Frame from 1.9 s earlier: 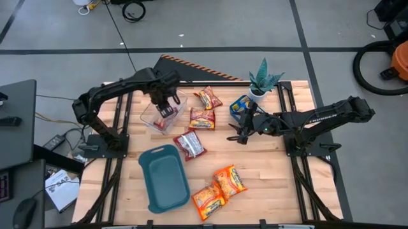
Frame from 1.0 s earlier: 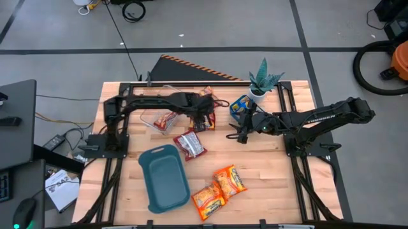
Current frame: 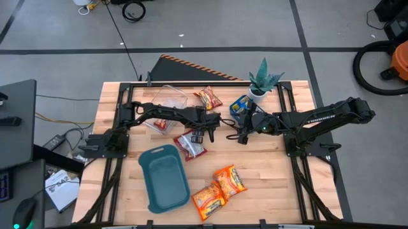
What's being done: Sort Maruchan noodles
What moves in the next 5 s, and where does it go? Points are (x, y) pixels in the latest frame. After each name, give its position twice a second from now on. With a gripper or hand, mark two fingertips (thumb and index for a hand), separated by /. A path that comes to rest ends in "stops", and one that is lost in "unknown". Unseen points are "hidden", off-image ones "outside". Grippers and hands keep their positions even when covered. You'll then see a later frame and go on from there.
red and yellow noodle packet: (202, 119) (197, 112) (191, 105) (181, 100) (162, 106) (161, 114) stops
robot's left gripper: (202, 123)/(201, 129) (200, 126)/(200, 126) (195, 117)/(195, 117) (180, 94)/(180, 95) (163, 105)/(163, 105) (157, 106)/(159, 110) (192, 90)/(194, 97) (210, 97)/(211, 103) (208, 106)/(207, 112) (207, 107)/(206, 110) (206, 107)/(206, 107)

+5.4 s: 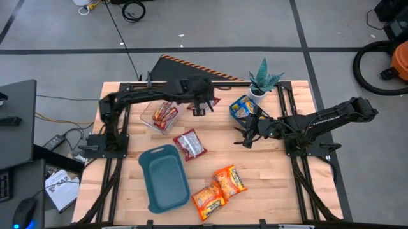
red and yellow noodle packet: (204, 99) (182, 89) (172, 89) (164, 89) (167, 93) (170, 97) (172, 100) stops
human hand: outside outside outside (105, 228)/(115, 215) (113, 227)/(123, 216) (120, 226)/(131, 216) (124, 227)/(134, 220) outside outside outside outside
robot's left gripper: (205, 95)/(205, 95) (183, 83)/(183, 83) (170, 82)/(170, 82) (171, 83)/(171, 83) (171, 88)/(171, 88) (173, 95)/(172, 96) (177, 99)/(176, 101) (187, 87)/(185, 95) (198, 128)/(196, 136) (194, 140)/(191, 147) (192, 141)/(189, 147)

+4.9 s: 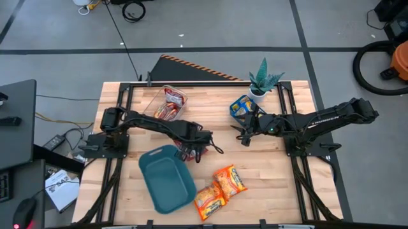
red and white noodle packet: (191, 145) (191, 145) (191, 146) (190, 146) (193, 145) (193, 145) (192, 143) (191, 139) (173, 119) (162, 114) (157, 113)
robot's left gripper: (193, 142)/(191, 147) (194, 142)/(191, 147) (195, 142)/(192, 146) (193, 143)/(193, 144) (190, 131)/(190, 131) (196, 137)/(194, 142) (195, 142)/(192, 147) (193, 141)/(193, 142) (183, 114)/(183, 114) (161, 105)/(161, 105) (157, 106)/(159, 108)

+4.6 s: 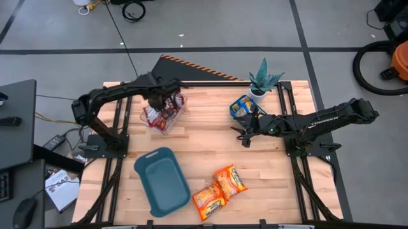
orange noodle packet: (230, 181) (230, 181) (230, 181) (230, 181) (230, 181) (230, 181) (230, 181) (230, 180) (228, 177) (227, 175) (227, 172)
robot's left gripper: (159, 107)/(159, 107) (157, 105)/(160, 108) (150, 110)/(154, 116) (150, 117)/(154, 122) (176, 119)/(177, 126) (184, 139)/(185, 146) (178, 160)/(180, 167) (173, 161)/(175, 168) (171, 165)/(173, 172) stops
robot's right gripper: (231, 127)/(233, 119) (231, 127)/(233, 119) (231, 127)/(233, 119) (230, 127)/(233, 118) (229, 134)/(230, 126) (226, 163)/(225, 153) (232, 185)/(229, 175) (233, 192)/(227, 177) (231, 185)/(226, 176) (228, 180)/(226, 175) (226, 176)/(226, 176)

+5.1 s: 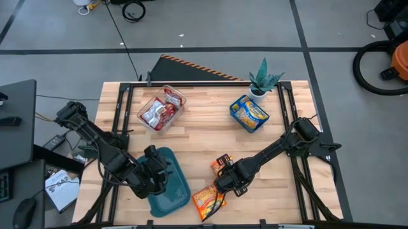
orange noodle packet: (227, 172) (226, 171) (225, 170) (225, 169) (209, 175) (191, 182) (172, 190) stops
robot's left gripper: (171, 164)/(173, 172) (170, 164)/(172, 171) (166, 170)/(168, 178) (167, 169)/(168, 177) (166, 169)/(168, 177) (163, 166)/(165, 174) (159, 157)/(160, 165) (155, 151)/(156, 159) (156, 148)/(158, 155) stops
robot's right gripper: (227, 176)/(226, 176) (221, 175)/(220, 175) (232, 177)/(229, 170) (229, 172)/(228, 171) (226, 169)/(225, 169) (208, 170)/(208, 169) (181, 186)/(181, 185) (170, 179)/(169, 178) (180, 182)/(177, 176) (209, 190)/(206, 184) (223, 202)/(218, 195)

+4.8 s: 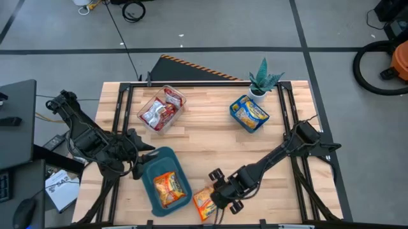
orange noodle packet: (210, 202) (210, 202) (210, 199) (213, 181) (198, 181) (178, 185) (164, 170) (167, 176) stops
robot's left gripper: (156, 149)/(157, 156) (157, 146)/(159, 153) (156, 145)/(158, 153) (155, 145)/(157, 152) (155, 146)/(158, 153) (154, 147)/(156, 155) (154, 147)/(156, 154) (154, 146)/(156, 154) (156, 149)/(158, 157) (155, 146)/(157, 152) (154, 135)/(154, 137)
robot's right gripper: (220, 198)/(216, 192) (221, 200)/(216, 195) (217, 194)/(217, 194) (218, 178)/(218, 178) (201, 172)/(201, 172) (180, 181)/(180, 181) (168, 167)/(168, 167) (170, 165)/(168, 158) (193, 154)/(191, 146) (222, 150)/(222, 142) (234, 146)/(235, 139)

